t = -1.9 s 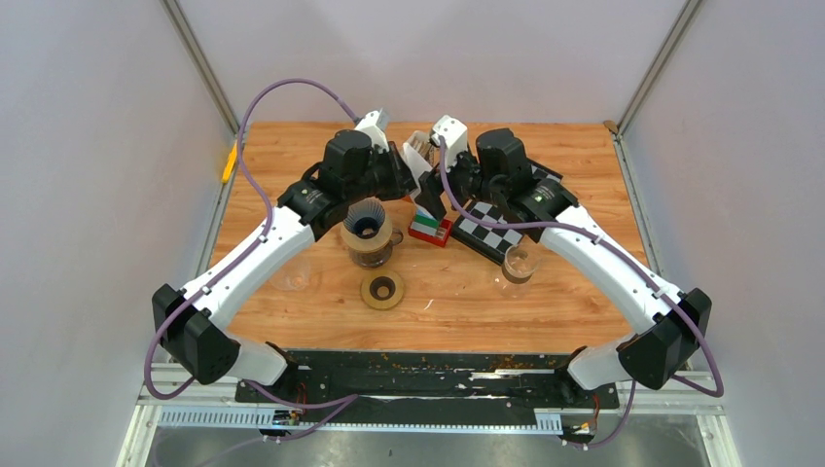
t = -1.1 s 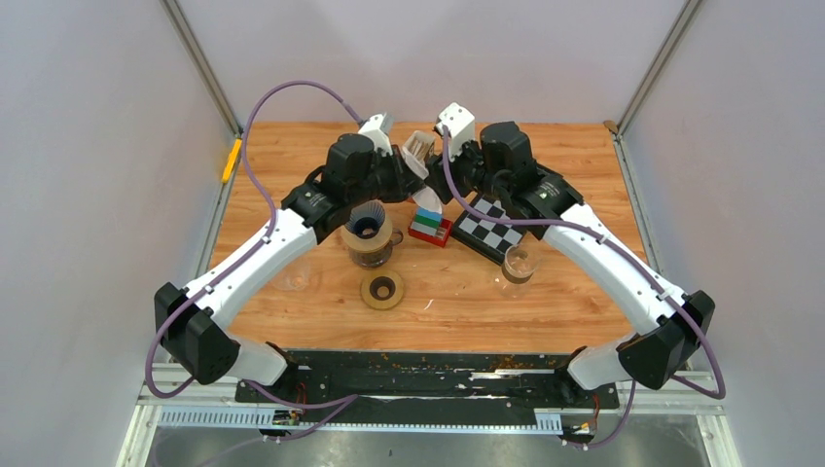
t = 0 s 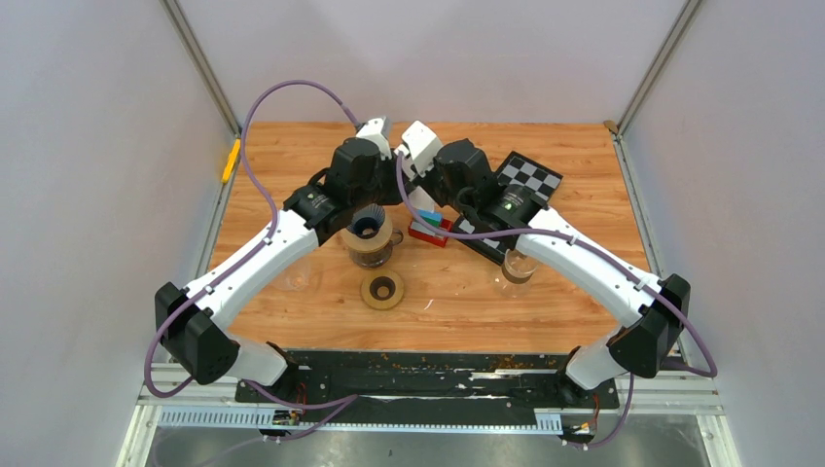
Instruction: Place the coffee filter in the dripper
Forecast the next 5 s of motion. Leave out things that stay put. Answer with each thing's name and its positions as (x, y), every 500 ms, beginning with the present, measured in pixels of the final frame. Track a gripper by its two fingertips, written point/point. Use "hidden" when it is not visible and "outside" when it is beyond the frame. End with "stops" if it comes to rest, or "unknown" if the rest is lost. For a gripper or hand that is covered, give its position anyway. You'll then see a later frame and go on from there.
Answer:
robot's right gripper: (430, 174)/(432, 173) (433, 171)/(434, 170) (434, 173)/(435, 172) (429, 175)/(430, 174) (433, 174)/(435, 173) (434, 174)/(441, 168) (439, 176)/(447, 168) (429, 193)/(442, 173) (433, 198)/(447, 171) (427, 192)/(443, 168) (421, 188)/(442, 167)

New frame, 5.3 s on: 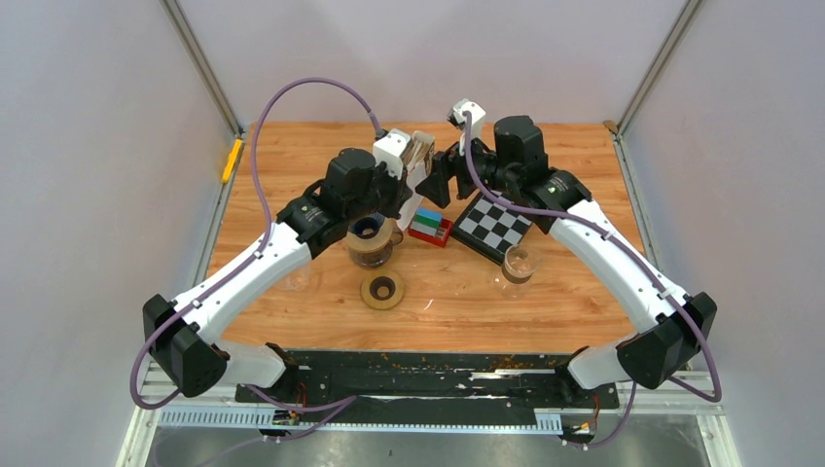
robot's right gripper: (417, 188)/(439, 169) (420, 184)/(441, 169) (429, 178)/(441, 169) (435, 173)/(446, 164) (424, 184)/(440, 167) (418, 189)/(435, 172) (414, 191)/(432, 176) (424, 182)/(437, 173) (421, 185)/(438, 171) stops

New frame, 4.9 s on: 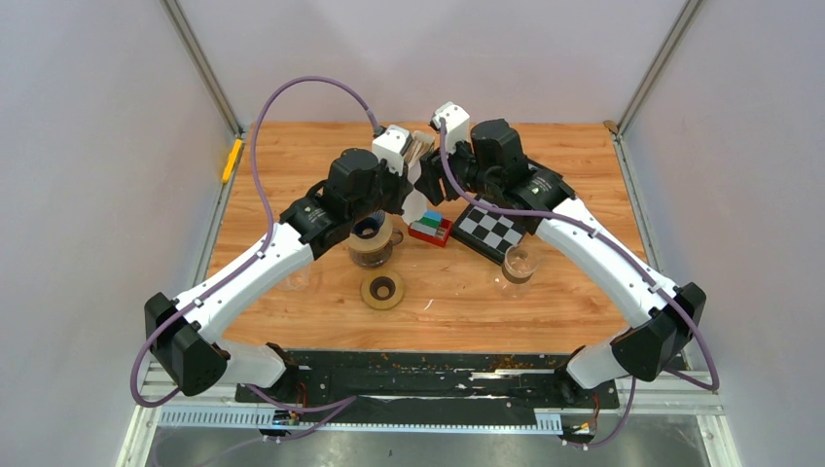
white paper coffee filter: (414, 194) (416, 194) (418, 192) (421, 191) (423, 190) (424, 192) (428, 199) (422, 199) (392, 203) (361, 209) (358, 212)
robot's left gripper: (412, 186)/(412, 186) (412, 186)/(412, 186) (412, 186)/(412, 186) (412, 185)/(412, 185) (416, 185)/(416, 185) (414, 183)/(414, 183) (426, 195)/(426, 195) (420, 189)/(420, 189) (384, 186)/(384, 186) (361, 211)/(361, 211) (362, 211)/(362, 211)
robot's right gripper: (416, 185)/(435, 171) (423, 180)/(442, 164) (423, 182)/(441, 164) (430, 181)/(443, 169) (438, 174)/(447, 166) (436, 175)/(442, 170) (435, 179)/(440, 173) (435, 179)/(436, 178) (423, 198)/(446, 174) (432, 207)/(450, 179) (436, 209)/(454, 182)

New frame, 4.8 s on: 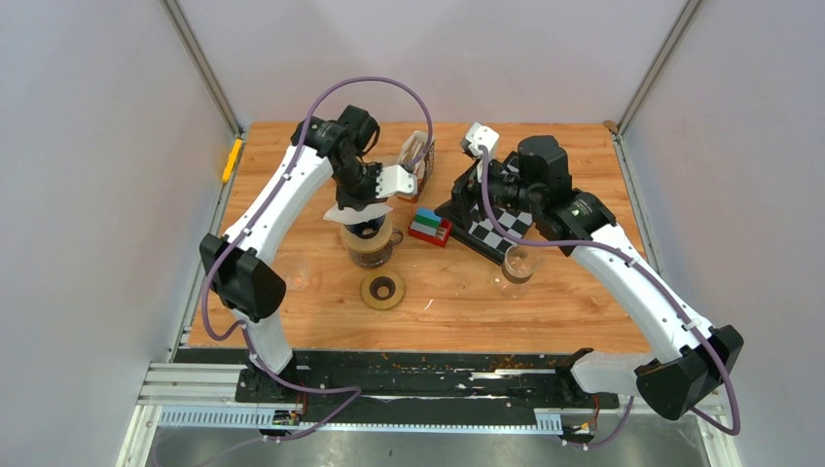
robot's left gripper: (361, 211)/(361, 211) (362, 212)/(362, 212) (365, 207)/(364, 214) (353, 198)/(355, 214) (339, 203)/(348, 217) (338, 201)/(351, 212) (330, 205)/(346, 215) stops
robot's right gripper: (435, 210)/(453, 183) (440, 208)/(458, 181) (442, 206)/(459, 180) (442, 207)/(459, 181) (435, 207)/(453, 186) (401, 203)/(422, 184) (383, 206)/(405, 189) (376, 211)/(396, 196) stops

